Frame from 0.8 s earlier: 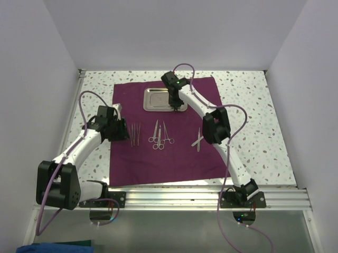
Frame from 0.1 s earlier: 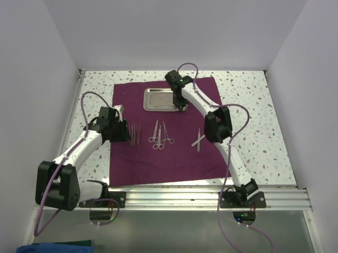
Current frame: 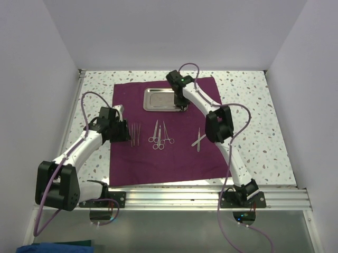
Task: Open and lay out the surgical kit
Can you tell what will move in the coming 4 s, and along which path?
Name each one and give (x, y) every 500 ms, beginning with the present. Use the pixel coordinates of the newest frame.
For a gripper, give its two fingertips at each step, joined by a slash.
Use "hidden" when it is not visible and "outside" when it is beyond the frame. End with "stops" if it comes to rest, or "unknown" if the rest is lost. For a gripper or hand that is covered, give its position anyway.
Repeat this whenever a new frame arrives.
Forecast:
flat steel scalpel handle: hidden (180, 104) (180, 104) (180, 104) (180, 104) hidden hidden (200, 140) (200, 143)
robot's left gripper: (123, 140)/(130, 139) (124, 140)/(132, 140) (126, 141)/(134, 141) (126, 141)/(134, 141) (126, 141)/(134, 141) (126, 141)/(134, 141) (125, 142)/(138, 142) (123, 140)/(137, 139) (115, 122)/(131, 119)
robot's right gripper: (182, 107)/(183, 107) (186, 99)/(186, 99) (176, 103)/(187, 103) (176, 108)/(185, 108) (180, 108)/(180, 108) (181, 108)/(181, 108) (194, 110)/(194, 110) (203, 143)/(204, 143) (196, 129)/(215, 129)

